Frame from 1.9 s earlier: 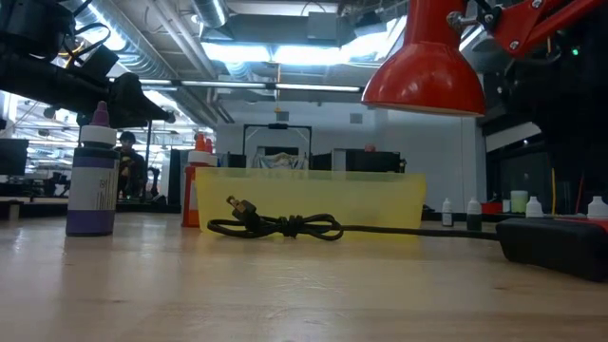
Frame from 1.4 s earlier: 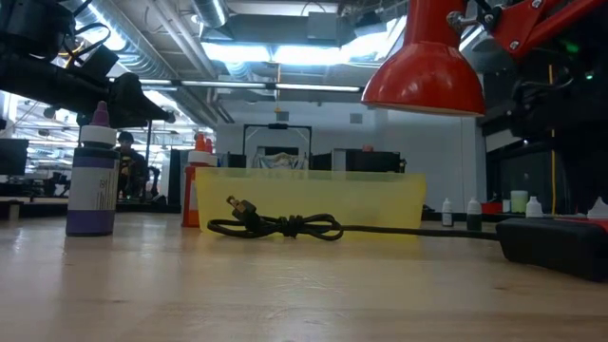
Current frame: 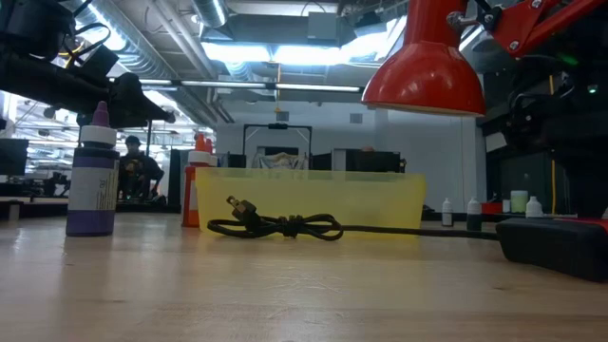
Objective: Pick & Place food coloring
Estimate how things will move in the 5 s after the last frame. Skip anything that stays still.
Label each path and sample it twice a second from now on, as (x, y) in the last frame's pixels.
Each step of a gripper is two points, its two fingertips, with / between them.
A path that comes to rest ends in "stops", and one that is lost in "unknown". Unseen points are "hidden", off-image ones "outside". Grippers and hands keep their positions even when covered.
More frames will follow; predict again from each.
white-capped food coloring bottle: hidden hidden hidden (600, 198) (523, 130) (403, 109) hidden hidden hidden hidden hidden
robot's right gripper: (591, 246)/(605, 245) (598, 247)/(605, 245) (601, 246)/(604, 245) (593, 213)/(597, 213) (520, 142)/(525, 143) (397, 111)/(402, 112) (316, 128)/(320, 131) (305, 165)/(309, 166) (311, 201)/(314, 201) (320, 220)/(323, 219) (329, 221)/(333, 219)

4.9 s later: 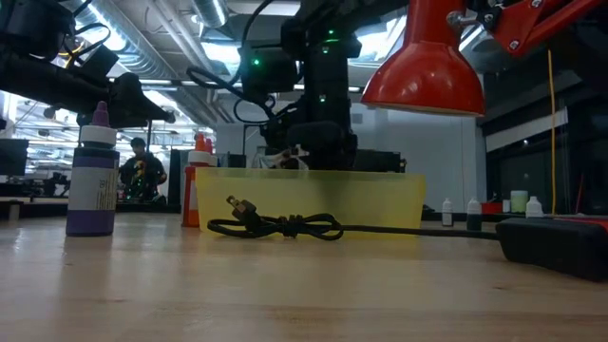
white-capped food coloring bottle: (534, 215) (534, 215) (534, 215) (534, 215) (534, 215) (534, 215) (534, 215) (534, 215) (534, 215) (534, 215) (532, 191)
robot's right gripper: (327, 221)/(331, 219) (331, 221)/(336, 219) (323, 203)/(332, 202) (330, 146)/(349, 146) (419, 140)/(438, 143) (513, 177)/(525, 180) (528, 216)/(536, 216) (521, 230)/(527, 228) (528, 231)/(531, 229) (533, 228)/(534, 228) (530, 201)/(531, 201)

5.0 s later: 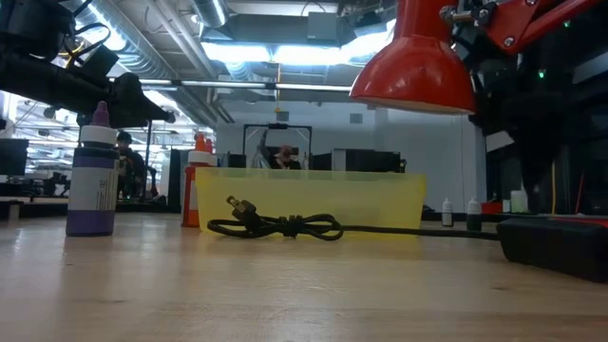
white-capped food coloring bottle: (532, 191) (452, 149) (365, 125) (312, 141) hidden hidden hidden hidden hidden hidden hidden
robot's right gripper: (530, 201)/(531, 201) (466, 139)/(468, 140) (361, 131)/(364, 132) (309, 146)/(312, 147) (302, 187)/(305, 187) (317, 214)/(319, 212) (320, 215)/(324, 213) (313, 191)/(320, 191) (314, 140)/(328, 143) (371, 116)/(392, 121) (464, 173)/(480, 176)

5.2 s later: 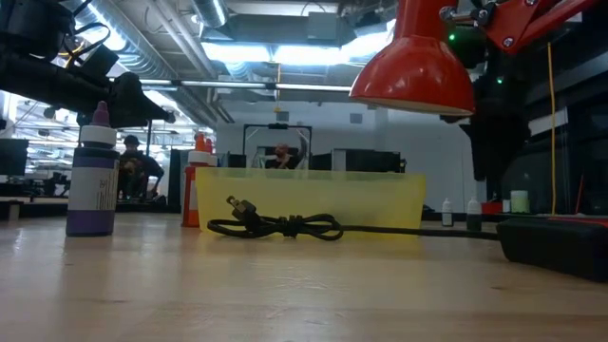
dark green food coloring bottle: (474, 215) (474, 215) (473, 214) (456, 193) (414, 147) (344, 138) (317, 157) hidden hidden hidden hidden
robot's right gripper: (477, 192)/(492, 195) (459, 222)/(474, 222) (466, 224)/(473, 224) (462, 201)/(464, 202) (410, 153)/(413, 154) (339, 143)/(343, 143) (313, 164)/(318, 164) (305, 188)/(310, 188) (304, 204)/(309, 204) (310, 212)/(315, 212) (313, 210)/(325, 209)

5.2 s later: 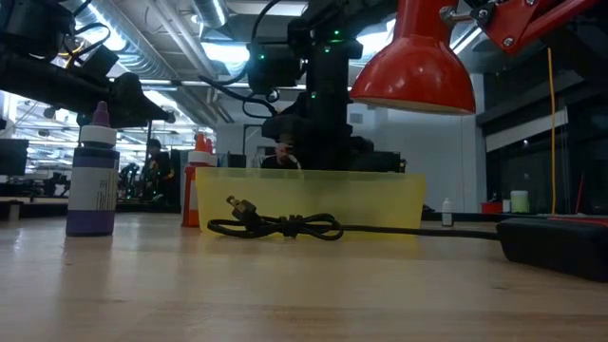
robot's right gripper: (312, 210)/(326, 210) (313, 188)/(326, 190) (302, 147)/(317, 150) (300, 175)/(319, 177) (301, 211)/(320, 212) (303, 216)/(315, 216) (309, 211)/(315, 211) (312, 162)/(317, 163) (308, 160)/(315, 162) (328, 188)/(336, 189) (331, 204)/(339, 205)

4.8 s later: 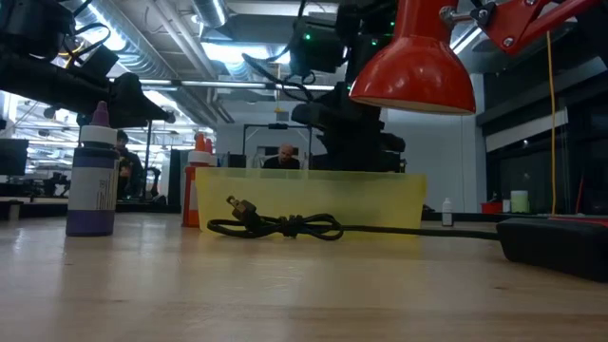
small white-labeled food coloring bottle: (447, 213) (447, 213) (447, 213) (447, 213) (447, 213) (447, 213) (447, 213) (447, 211) (447, 206) (419, 165) (386, 126)
robot's right gripper: (334, 201)/(341, 202) (329, 214)/(336, 215) (324, 218)/(337, 219) (318, 190)/(334, 193) (345, 143)/(367, 149) (428, 185)/(452, 185) (434, 214)/(457, 214) (436, 223)/(452, 222) (443, 223)/(447, 222) (412, 162)/(416, 162) (355, 134)/(360, 135)

